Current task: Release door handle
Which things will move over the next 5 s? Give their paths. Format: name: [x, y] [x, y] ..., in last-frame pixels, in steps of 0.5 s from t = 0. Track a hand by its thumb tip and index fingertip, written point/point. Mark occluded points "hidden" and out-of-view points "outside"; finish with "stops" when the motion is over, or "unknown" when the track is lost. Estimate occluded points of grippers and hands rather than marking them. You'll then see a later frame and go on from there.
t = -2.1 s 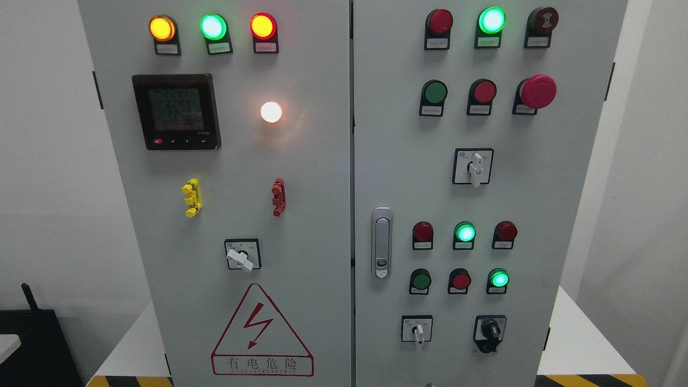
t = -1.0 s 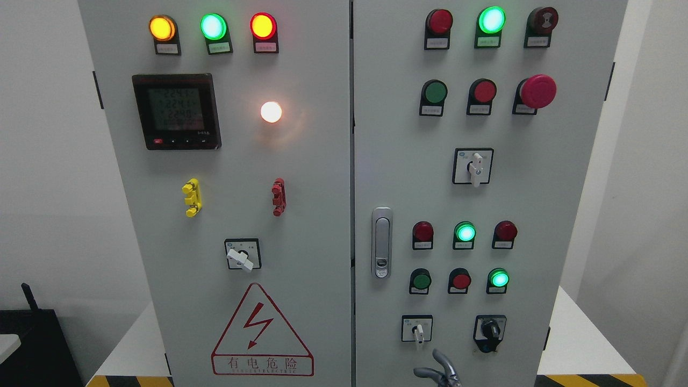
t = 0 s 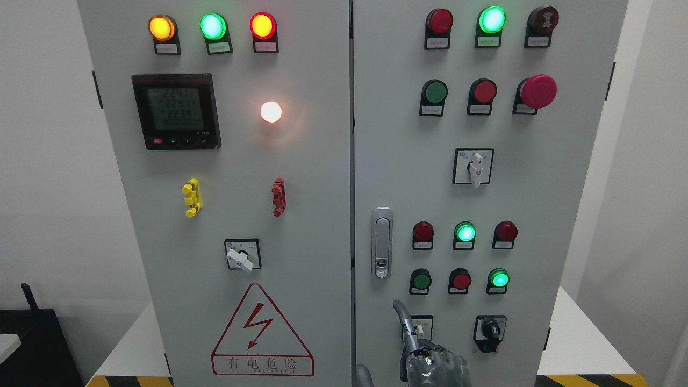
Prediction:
grey five-fingered robot hand: [361, 368]/[396, 303] [362, 353]/[391, 291] [362, 339]/[387, 278] [364, 333]/[389, 275] [366, 329]/[390, 272] [367, 328]/[390, 270] [366, 328]/[390, 269] [365, 327]/[390, 270] [363, 327]/[389, 271] stops

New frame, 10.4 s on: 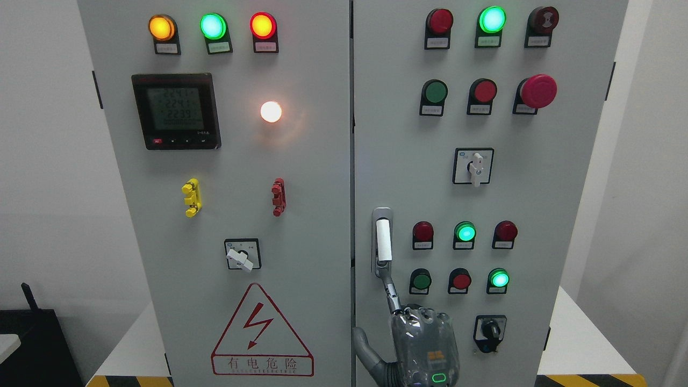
grey five-fingered robot hand: [358, 330]/[383, 270] [363, 322]/[389, 287] [367, 314]/[396, 303] [372, 305]/[402, 320] [371, 295]/[403, 313] [370, 286]/[404, 305] [370, 278]/[404, 298] [369, 273]/[404, 293] [369, 268]/[405, 289] [370, 265]/[405, 286] [370, 263]/[405, 284]

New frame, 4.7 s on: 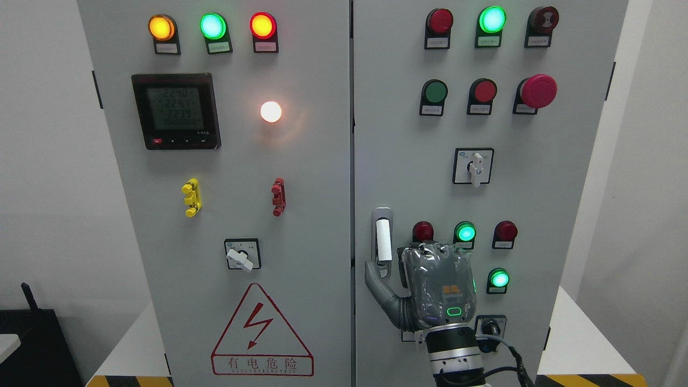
grey five-fingered robot hand: [370, 263]/[404, 284] [371, 263]/[406, 283] [373, 261]/[407, 282] [374, 260]/[408, 282] [374, 260]/[409, 282] [374, 260]/[410, 282] [376, 259]/[410, 282] [377, 258]/[412, 283] [378, 257]/[414, 283] stops

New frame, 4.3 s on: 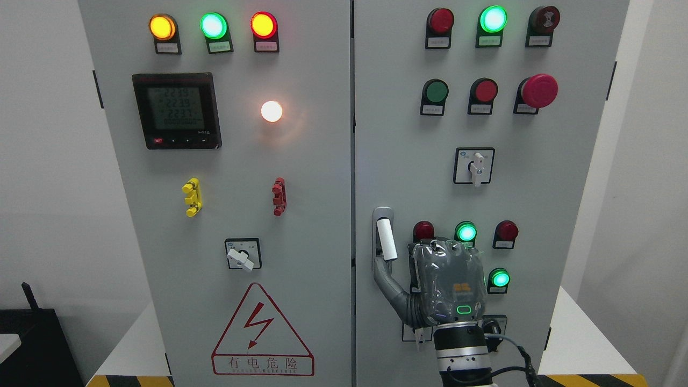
grey five-fingered robot hand: [378, 257]/[415, 283] [380, 256]/[417, 282] [382, 255]/[420, 281] [385, 255]/[422, 280] [389, 255]/[425, 280] [392, 254]/[428, 279] [394, 253]/[430, 277] [397, 252]/[433, 275] [400, 251]/[435, 273] stops

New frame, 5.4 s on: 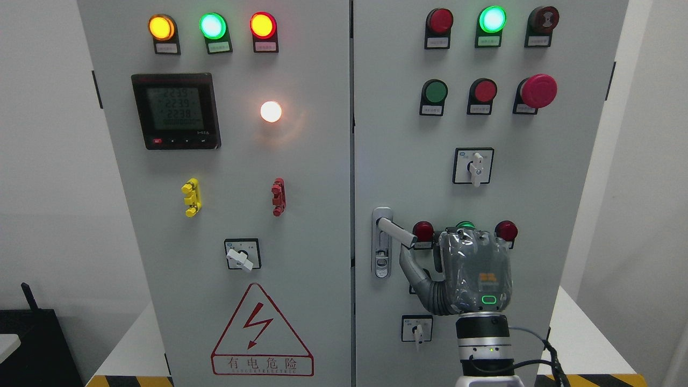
grey five-fingered robot hand: [405, 246]/[440, 268] [405, 243]/[440, 266] [407, 241]/[441, 264] [407, 241]/[441, 265] [407, 242]/[441, 265] [407, 250]/[440, 274] [414, 275]/[444, 287] [435, 304]/[454, 289] [451, 322]/[469, 275] [459, 323]/[485, 253] [460, 325]/[486, 254]

